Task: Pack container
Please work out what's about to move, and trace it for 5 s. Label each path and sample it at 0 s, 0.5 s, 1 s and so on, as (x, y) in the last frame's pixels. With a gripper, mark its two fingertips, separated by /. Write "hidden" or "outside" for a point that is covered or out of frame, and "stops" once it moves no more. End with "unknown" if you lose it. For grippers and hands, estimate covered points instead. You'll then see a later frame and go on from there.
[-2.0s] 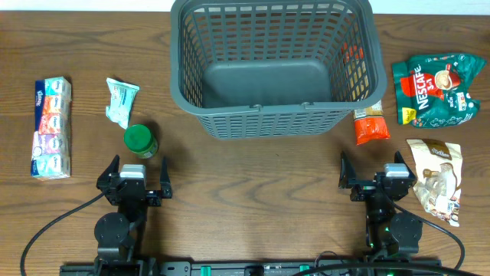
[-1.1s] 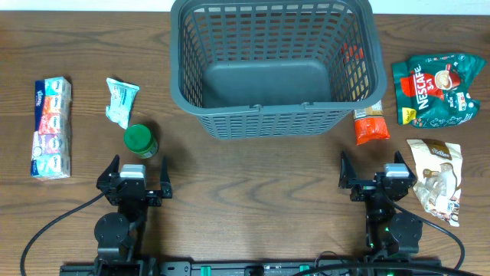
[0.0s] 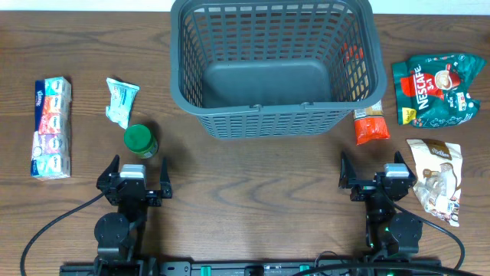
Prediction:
robot's right gripper: (349, 153)/(390, 153) (349, 153)/(390, 153) (349, 153)/(390, 153) (389, 128)/(440, 138) (439, 70)/outside (456, 54)/outside (455, 58)/outside (474, 60)/outside (448, 77)/(488, 83) (429, 96)/(464, 102) (421, 102)/(455, 109)

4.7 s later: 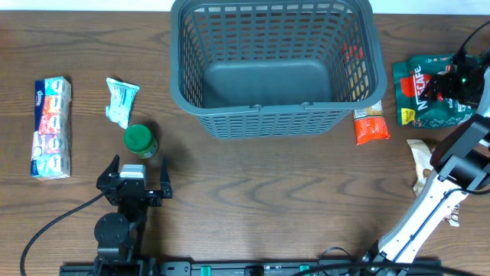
green Nescafe coffee bag: (436, 90) (435, 92) (434, 93) (433, 92) (437, 59) (443, 17) (364, 32) (302, 46) (306, 53) (303, 67) (296, 81)
robot's right gripper: (427, 98)/(462, 104) (427, 105)/(445, 109) (434, 105)/(437, 106) (434, 104)/(437, 105) (473, 64)/(477, 65) (454, 10)/(461, 10) (358, 20)/(363, 18) (316, 55)/(320, 54) (319, 63)/(324, 62) (313, 62)/(334, 59) (309, 54)/(340, 49)

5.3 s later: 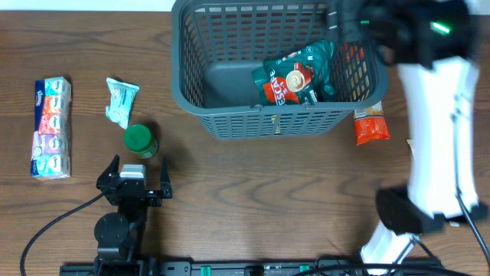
orange spaghetti packet: (364, 94) (364, 94) (364, 94) (364, 94) (364, 94) (364, 94) (364, 94) (364, 94) (364, 92) (368, 90) (385, 82)
robot's right gripper: (335, 15)/(381, 9) (459, 36)/outside (429, 66)/(471, 73) (383, 85)/(414, 87) (361, 93)/(390, 92) (353, 112)/(381, 112) (353, 105)/(382, 104) (345, 102)/(376, 98) (349, 101)/(376, 99) (369, 99)/(370, 99) (385, 98)/(385, 98)

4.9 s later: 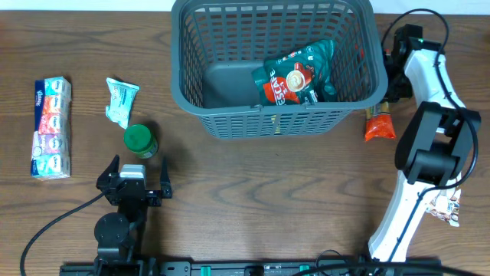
orange spaghetti packet: (376, 92) (421, 44) (441, 14) (331, 11) (302, 34) (292, 64) (283, 78) (274, 92) (266, 103) stops
robot's right gripper: (379, 100)/(380, 100) (428, 48)/(429, 48) (437, 18)/(437, 18) (344, 7)/(345, 7) (322, 43)/(322, 42) (309, 73)/(309, 72) (291, 78)/(291, 78) (280, 90)/(294, 51) (325, 32)/(372, 25) (406, 68)/(454, 84) (441, 84)/(488, 108)

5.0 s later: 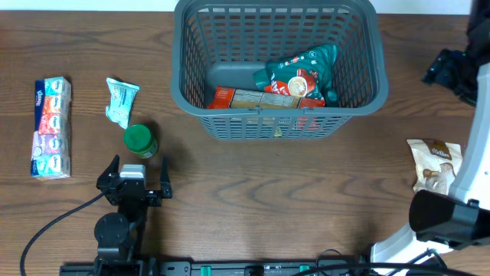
white and brown pouch: (437, 179) (437, 179) (437, 179) (437, 179) (437, 179) (437, 179) (436, 179) (435, 179) (439, 167) (443, 153) (448, 139)
robot's right gripper: (441, 84)/(488, 108) (461, 114)/outside (455, 160)/outside (432, 167)/(475, 195) (430, 161)/(466, 187) (429, 158)/(463, 181) (426, 168)/(459, 191) (419, 175)/(447, 198) (435, 182)/(436, 182) (427, 175)/(427, 175) (453, 142)/(454, 143)

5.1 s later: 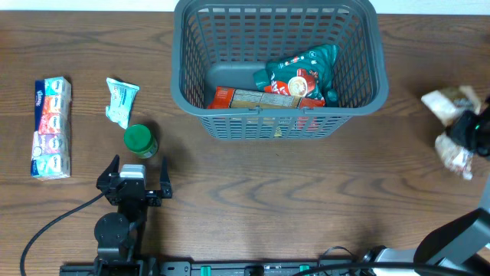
white and brown pouch: (455, 129) (464, 31) (337, 12) (307, 33) (273, 57) (238, 80) stops
robot's left gripper: (121, 154)/(163, 158) (121, 154)/(163, 158) (121, 154)/(163, 158) (121, 154)/(163, 158) (121, 154)/(163, 158) (121, 154)/(163, 158) (121, 154)/(163, 158) (121, 154)/(163, 158) (121, 154)/(163, 158) (121, 154)/(163, 156) (96, 127)/(144, 124)
robot's right gripper: (459, 132)/(460, 132) (471, 26)/(472, 26) (353, 6)/(354, 6) (311, 44)/(311, 44) (290, 56)/(328, 42) (312, 30)/(358, 18) (465, 24)/outside (484, 30)/outside stops

